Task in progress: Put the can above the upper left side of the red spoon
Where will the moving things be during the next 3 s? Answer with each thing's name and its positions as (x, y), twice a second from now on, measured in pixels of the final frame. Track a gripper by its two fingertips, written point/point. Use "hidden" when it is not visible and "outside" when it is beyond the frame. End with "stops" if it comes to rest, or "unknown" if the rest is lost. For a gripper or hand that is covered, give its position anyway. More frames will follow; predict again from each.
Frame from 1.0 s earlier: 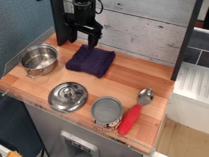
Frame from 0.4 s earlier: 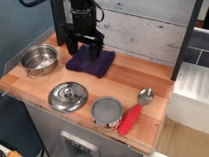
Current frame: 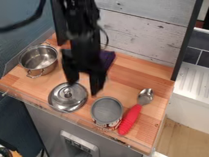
tin can with gray top: (107, 114) (107, 114) (107, 114) (113, 102) (121, 88) (128, 74) (132, 68)
black robot gripper: (72, 85)/(94, 95) (77, 117)/(99, 133) (83, 124)/(105, 140) (91, 109)/(112, 122) (101, 96)/(122, 107) (110, 83)/(131, 92) (114, 76)/(134, 85)

